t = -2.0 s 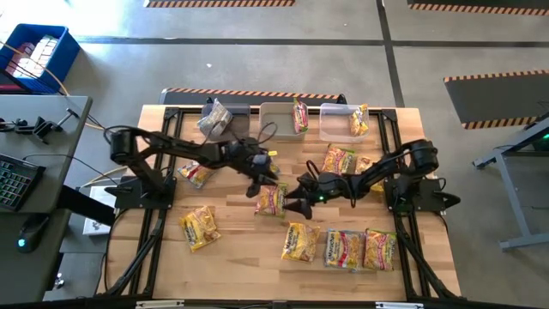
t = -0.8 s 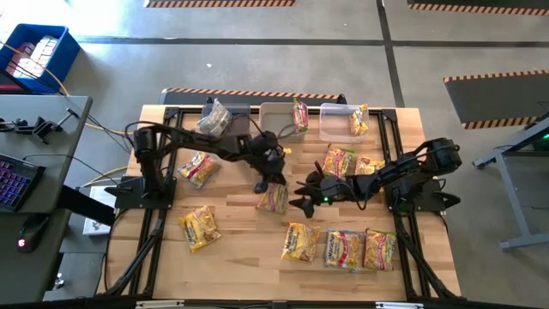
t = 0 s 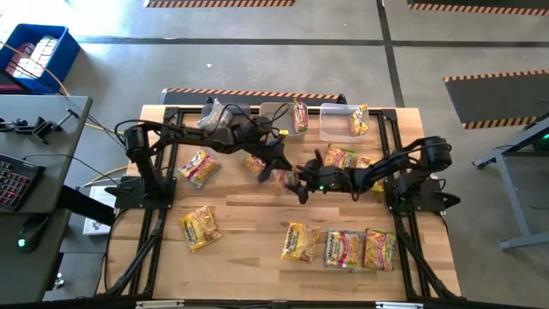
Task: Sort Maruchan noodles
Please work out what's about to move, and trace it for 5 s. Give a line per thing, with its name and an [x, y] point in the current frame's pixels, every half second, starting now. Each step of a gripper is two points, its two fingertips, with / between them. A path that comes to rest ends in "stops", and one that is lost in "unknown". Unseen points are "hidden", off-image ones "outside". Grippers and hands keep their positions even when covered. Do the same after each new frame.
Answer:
pink and green noodle packet: [286, 179] [287, 154] [289, 129] [291, 110] [294, 113] [296, 117] [296, 119] [295, 119] [289, 120] [282, 122] [282, 123]
robot's left gripper: [293, 169]/[293, 169] [293, 152]/[293, 154] [268, 134]/[268, 138] [260, 149]/[260, 151] [261, 153]/[261, 155] stops
robot's right gripper: [284, 185]/[290, 177] [284, 179]/[287, 175] [288, 154]/[290, 152] [293, 124]/[297, 123] [291, 123]/[296, 122] [292, 120]/[297, 119] [292, 122]/[297, 122] [290, 120]/[299, 119] [293, 105]/[302, 103] [280, 110]/[288, 106] [268, 125]/[278, 120]

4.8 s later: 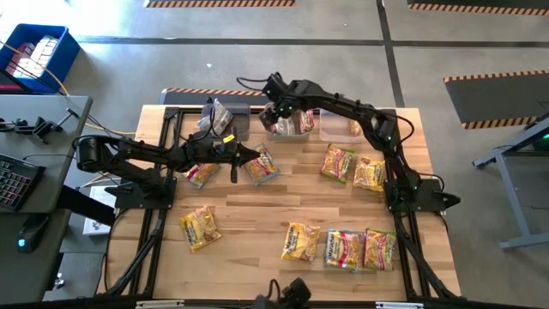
robot's right gripper: [270, 118]/[280, 112] [270, 128]/[279, 123] [275, 123]/[275, 122] [278, 121]/[278, 121] [286, 135]/[288, 132] [285, 127]/[286, 125] [277, 136]/[278, 134] [276, 136]/[282, 126] stops

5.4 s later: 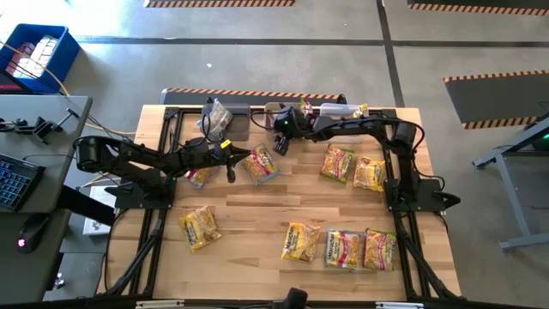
robot's right gripper: [274, 138]/[279, 128] [275, 133]/[275, 133] [274, 131]/[275, 130] [271, 128]/[277, 120] [276, 127]/[284, 121] [280, 120]/[290, 115] [278, 120]/[288, 117] [274, 120]/[283, 114] [274, 131]/[280, 122] [275, 130]/[278, 127] [273, 120]/[273, 120]

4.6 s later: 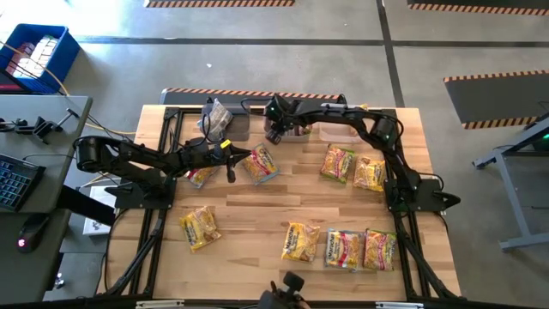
pink and green noodle packet: [281, 124] [281, 123] [282, 123] [281, 123] [279, 123] [277, 123] [277, 123] [276, 123] [272, 122] [266, 119] [263, 121]
robot's right gripper: [275, 130]/[276, 128] [272, 116]/[272, 116] [277, 130]/[282, 124] [280, 133]/[284, 128] [275, 125]/[275, 125] [276, 122]/[278, 120] [277, 130]/[286, 123] [279, 126]/[279, 126] [274, 123]/[274, 123] [269, 109]/[269, 109] [275, 123]/[275, 123]

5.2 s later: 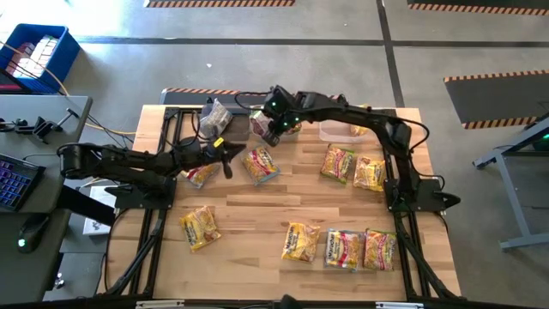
pink and green noodle packet: [263, 123] [264, 121] [265, 119] [271, 119] [274, 112] [280, 96] [283, 87] [280, 84] [277, 85] [282, 88] [288, 95]
robot's left gripper: [246, 144]/[246, 145] [248, 126]/[251, 130] [253, 113]/[258, 120] [257, 116]/[260, 121] [263, 112]/[263, 112] [269, 94]/[269, 94] [269, 87]/[269, 87] [268, 87]/[268, 87] [266, 88]/[266, 88] [254, 82]/[255, 84] [253, 106]/[253, 106]
robot's right gripper: [269, 129]/[269, 129] [276, 126]/[276, 126] [281, 137]/[281, 137] [279, 135]/[279, 135] [280, 129]/[281, 129] [276, 115]/[284, 104] [278, 100]/[285, 89] [276, 90]/[281, 82] [276, 90]/[276, 89] [278, 89]/[278, 88] [291, 98]/[291, 98]

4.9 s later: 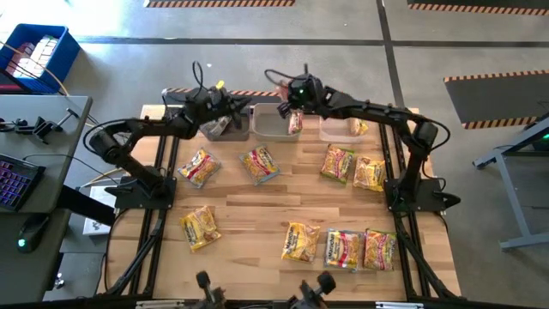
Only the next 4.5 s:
pink and green noodle packet: [287, 91] [289, 106] [294, 107] [294, 111] [294, 114] stops
robot's left gripper: [252, 99]/[252, 99] [254, 126]/[254, 126] [252, 123]/[252, 123] [252, 122]/[252, 122] [252, 122]/[252, 122] [252, 123]/[252, 123] [252, 123]/[252, 123] [252, 123]/[252, 123] [253, 124]/[253, 124] [255, 128]/[255, 128]
robot's right gripper: [288, 95]/[288, 94] [289, 105]/[290, 105] [298, 108]/[299, 108] [295, 114]/[296, 114] [297, 106]/[298, 106] [292, 110]/[293, 110] [296, 112]/[297, 112] [292, 116]/[293, 116] [292, 115]/[297, 114] [303, 108]/[309, 104]

